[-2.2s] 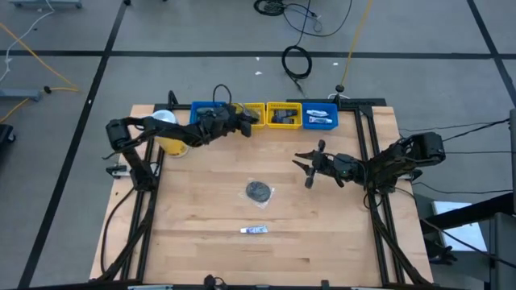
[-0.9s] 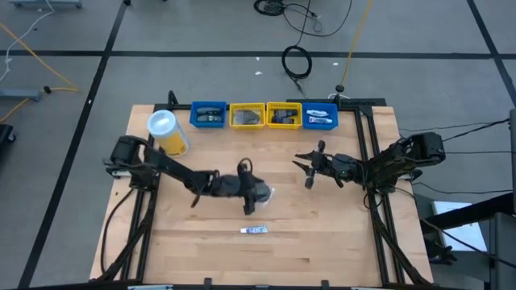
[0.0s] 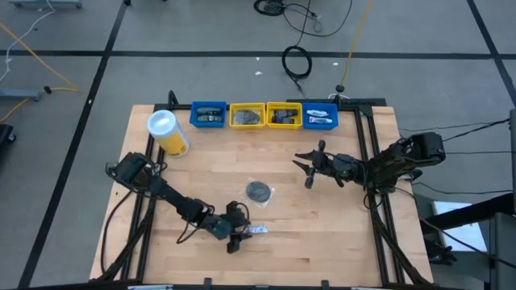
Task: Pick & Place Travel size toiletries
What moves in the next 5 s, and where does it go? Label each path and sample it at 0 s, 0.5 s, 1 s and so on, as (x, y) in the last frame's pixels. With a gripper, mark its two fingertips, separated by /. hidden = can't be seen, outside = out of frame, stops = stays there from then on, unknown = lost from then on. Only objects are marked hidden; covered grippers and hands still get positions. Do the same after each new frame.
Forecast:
small white toothpaste tube: (254, 230) (257, 217) (268, 180) (270, 172) (271, 174) (272, 173) (283, 160) (301, 139) (308, 130) (314, 122) (313, 121)
robot's left gripper: (249, 224)/(250, 237) (256, 218)/(256, 221) (270, 176)/(270, 180) (270, 168)/(271, 172) (271, 171)/(271, 175) (271, 172)/(271, 176) (259, 162)/(263, 177) (256, 170)/(262, 182) stops
robot's right gripper: (292, 159)/(294, 155) (290, 169)/(291, 164) (283, 180)/(283, 171) (278, 177)/(280, 167) (271, 179)/(271, 171) (271, 175)/(271, 174) (279, 168)/(279, 167) (308, 124)/(310, 123) (315, 115)/(316, 114) (315, 116)/(319, 114) (307, 113)/(312, 108)

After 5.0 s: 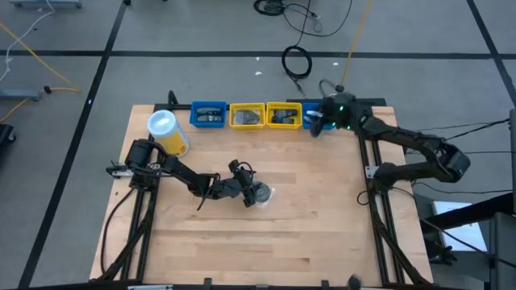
round dark item in clear wrapper: (258, 192) (258, 192) (258, 192) (263, 190) (269, 188) (274, 191) (266, 171) (247, 137) (234, 109) (245, 115) (248, 119)
robot's left gripper: (257, 172)/(262, 183) (250, 170)/(255, 181) (241, 187)/(245, 197) (251, 190)/(255, 199) (249, 177)/(254, 186) (263, 184)/(266, 193) (267, 185)/(268, 185) (251, 146)/(251, 146) (228, 104)/(228, 104) (244, 109)/(244, 109) (251, 114)/(251, 115)
robot's right gripper: (307, 113)/(312, 108) (285, 168)/(286, 160) (288, 182)/(290, 175) stops

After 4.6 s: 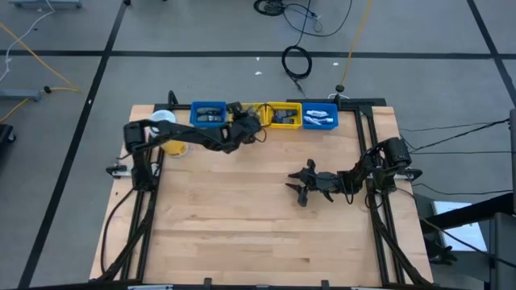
robot's left gripper: (247, 111)/(247, 111) (253, 116)/(253, 117) (252, 112)/(256, 118) (254, 108)/(261, 117) (241, 105)/(247, 111) (241, 112)/(241, 113) (242, 116)/(242, 116) (241, 114)/(241, 114) (223, 138)/(223, 138) (210, 160)/(210, 160) (204, 163)/(204, 163)

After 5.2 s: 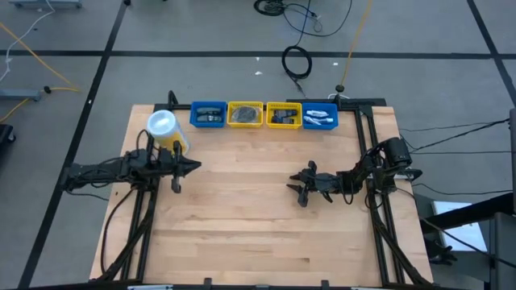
robot's right gripper: (287, 185)/(289, 178) (287, 186)/(289, 179) (287, 185)/(289, 179) (287, 184)/(289, 178) (304, 172)/(305, 168) (318, 159)/(317, 157) (320, 166)/(319, 163) (321, 158)/(322, 156) (324, 176)/(324, 174) stops

